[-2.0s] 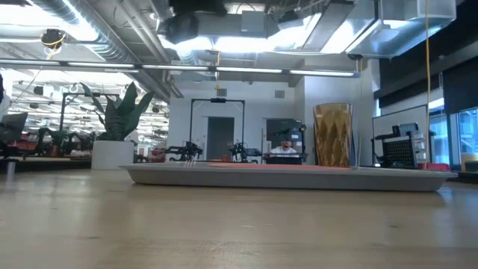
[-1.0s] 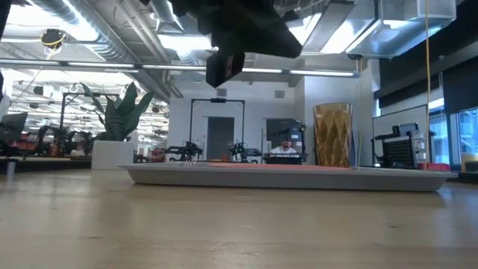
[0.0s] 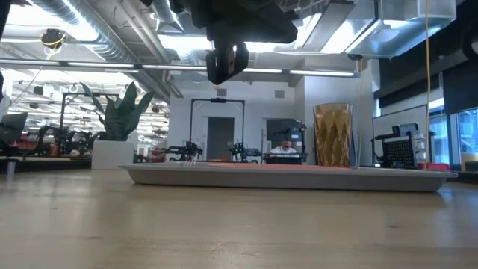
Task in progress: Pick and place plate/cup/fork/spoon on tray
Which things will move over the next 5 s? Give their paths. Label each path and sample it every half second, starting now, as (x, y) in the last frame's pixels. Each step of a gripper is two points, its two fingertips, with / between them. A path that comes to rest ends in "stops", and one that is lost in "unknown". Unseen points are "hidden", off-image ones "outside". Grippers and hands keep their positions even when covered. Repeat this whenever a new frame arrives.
metal spoon with orange handle: hidden hidden hidden (439, 201) (430, 200) (429, 200) (429, 200) (429, 200) (429, 200) (425, 201) (404, 205)
robot's left gripper: (292, 35)/(292, 35) (292, 35)/(292, 35) (290, 32)/(290, 32) (290, 32)/(290, 32) (292, 37)/(292, 37) (290, 42)/(292, 34) (289, 54)/(296, 39) (289, 53)/(297, 39) (282, 34)/(290, 16) (270, 18)/outside (271, 19)/outside
robot's right gripper: outside outside outside (455, 194)/(455, 194) (474, 140)/(474, 140) (476, 82)/(476, 82) (456, 36)/(456, 36) outside outside outside (421, 218)/(421, 218)

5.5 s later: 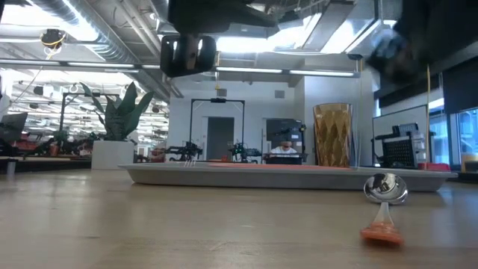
metal spoon with orange handle: (384, 208) (384, 208) (384, 208) (384, 208) (384, 208) (384, 208) (384, 208) (375, 206) (356, 201) stops
robot's left gripper: (271, 18)/outside (294, 23)/(301, 6) (367, 91)/(381, 80) (359, 112)/(374, 104) (376, 173)/(395, 169) (368, 168)/(384, 164) (365, 166)/(381, 162) (377, 196)/(395, 193) (367, 163)/(383, 160) (358, 166)/(373, 165) (349, 209)/(365, 210)
robot's right gripper: (429, 61)/(429, 61) outside outside outside outside outside stops

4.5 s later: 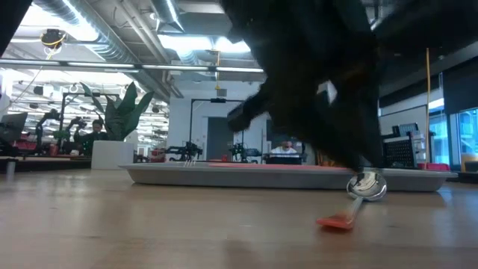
metal spoon with orange handle: (356, 201) (358, 201) (361, 201) (364, 202) (345, 190) (326, 178) (303, 167) (263, 163) (289, 175) (297, 178) (297, 178)
robot's left gripper: (358, 166)/(373, 165) (349, 209)/(365, 210) (347, 228)/(353, 228) (351, 225)/(352, 225) (332, 198)/(332, 198) (335, 202)/(335, 202) (314, 157)/(315, 157) (271, 112)/(271, 112) (240, 84)/(240, 84) (228, 19)/(228, 19) outside
robot's right gripper: outside outside outside outside outside outside outside outside outside outside (321, 62)/(324, 74)

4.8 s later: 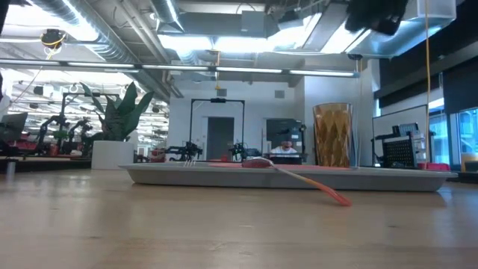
metal spoon with orange handle: (297, 178) (297, 178) (297, 178) (287, 150) (278, 122) (258, 94) (240, 85) (223, 81) (213, 72) (213, 55) (213, 54)
robot's left gripper: outside outside outside outside outside outside outside outside outside (149, 1)/outside (155, 17)/(145, 14)
robot's right gripper: (352, 11)/(350, 28) (295, 131)/(303, 139) (287, 168)/(296, 172) (287, 192)/(289, 193) (259, 142)/(259, 142) (248, 106)/(248, 106) (227, 146)/(228, 146) (214, 122)/(215, 122) (213, 88)/(213, 88) (216, 77)/(216, 77) (216, 74)/(216, 74)

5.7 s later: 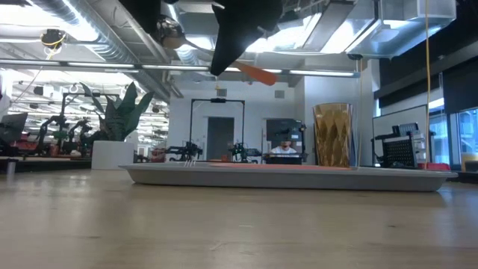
metal spoon with orange handle: (214, 52) (208, 54) (203, 55) (198, 57) (199, 114) (202, 129) (198, 137) (207, 154) (217, 161) (228, 166) (235, 164)
grey tray: (288, 177) (288, 177) (288, 177) (288, 177) (288, 177) (288, 177) (289, 177) (293, 177) (301, 178) stops
orange plate: (280, 167) (280, 167) (280, 167) (280, 167) (280, 167) (280, 167) (281, 167) (284, 167) (290, 167) stops
robot's left gripper: (154, 35)/(153, 34) (145, 38)/(145, 38) (124, 44)/(124, 44) (139, 40)/(139, 40) (159, 77)/(159, 77) (176, 98)/(176, 98) (169, 102)/(169, 102) (171, 136)/(171, 136) (178, 148)/(178, 148) (191, 168)/(191, 168) (191, 174)/(188, 174)
robot's right gripper: (215, 74)/(215, 74) (215, 77)/(216, 76) (215, 32)/(216, 32) outside outside outside outside stops

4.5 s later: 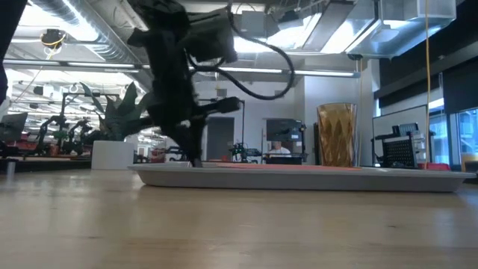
metal spoon with orange handle: (228, 166) (235, 164) (231, 167) (231, 167) (231, 167) (231, 167) (231, 167) (235, 165) (238, 163) (234, 165) (230, 166)
robot's left gripper: (191, 168)/(191, 168) (191, 174)/(188, 174) (196, 166)/(193, 166) (196, 165)/(195, 165) (195, 168)/(192, 169) (196, 164)/(194, 165) (196, 167)/(192, 168) (201, 155)/(196, 157) (198, 157)/(197, 158) (197, 158)/(196, 159) (192, 162)/(190, 163)

